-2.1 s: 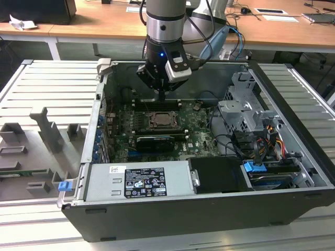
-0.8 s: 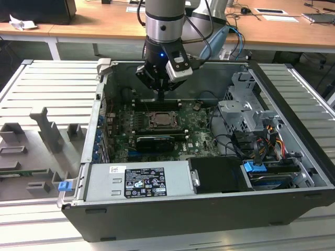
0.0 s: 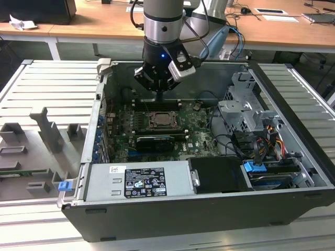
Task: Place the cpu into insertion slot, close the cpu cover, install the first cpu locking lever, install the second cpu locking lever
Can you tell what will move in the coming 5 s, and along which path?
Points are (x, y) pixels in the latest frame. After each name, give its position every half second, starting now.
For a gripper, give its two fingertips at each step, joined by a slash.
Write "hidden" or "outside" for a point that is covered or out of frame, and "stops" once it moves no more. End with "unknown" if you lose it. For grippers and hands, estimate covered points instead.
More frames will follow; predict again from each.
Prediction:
gripper: (159, 102)/(159, 102) (158, 102)/(158, 102) (157, 103)/(156, 103) (155, 103)/(155, 103) (154, 103)/(154, 103) (152, 103)/(152, 103) (151, 104)/(151, 104) (150, 104)/(150, 104) stops

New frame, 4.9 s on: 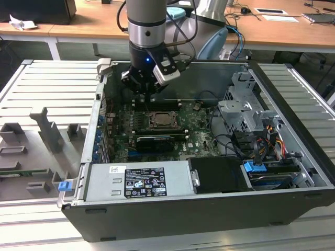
gripper: (147, 105)/(147, 105) (147, 105)/(147, 105) (147, 106)/(146, 106) (146, 106)/(146, 106) (146, 106)/(146, 106) (146, 106)/(146, 106) (143, 106)/(143, 106) (142, 106)/(142, 106) (139, 107)/(139, 107) stops

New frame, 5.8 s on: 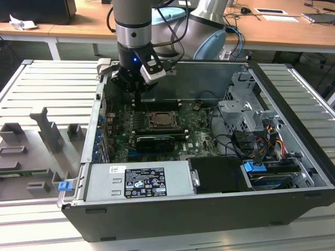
metal CPU locking lever: (146, 106) (146, 106) (147, 106) (147, 106) (148, 106) (149, 106) (150, 106) (156, 107) (160, 107) stops
gripper: (138, 104)/(138, 104) (138, 103)/(138, 103) (139, 101)/(139, 101) (142, 101)/(142, 101) (143, 101)/(143, 101) (145, 101)/(145, 101) (147, 101)/(147, 101) (148, 101)/(148, 101) (149, 101)/(149, 101) stops

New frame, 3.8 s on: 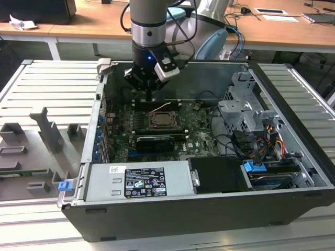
gripper: (149, 101)/(149, 101) (150, 101)/(150, 101) (151, 101)/(151, 101) (152, 101)/(152, 101) (154, 101)/(153, 101) (156, 102)/(155, 102) (156, 102)/(156, 102) (156, 101)/(156, 101) (156, 103)/(156, 103) (158, 105)/(157, 105) (159, 105)/(159, 105)

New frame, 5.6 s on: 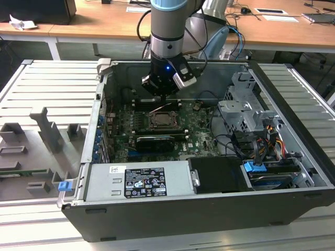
gripper: (162, 105)/(162, 105) (163, 105)/(163, 105) (164, 106)/(164, 106) (165, 107)/(165, 107) (166, 108)/(166, 108) (167, 110)/(167, 110) (167, 111)/(167, 111) (167, 111)/(167, 111) (167, 112)/(167, 112) (167, 111)/(167, 111) (167, 108)/(167, 108)

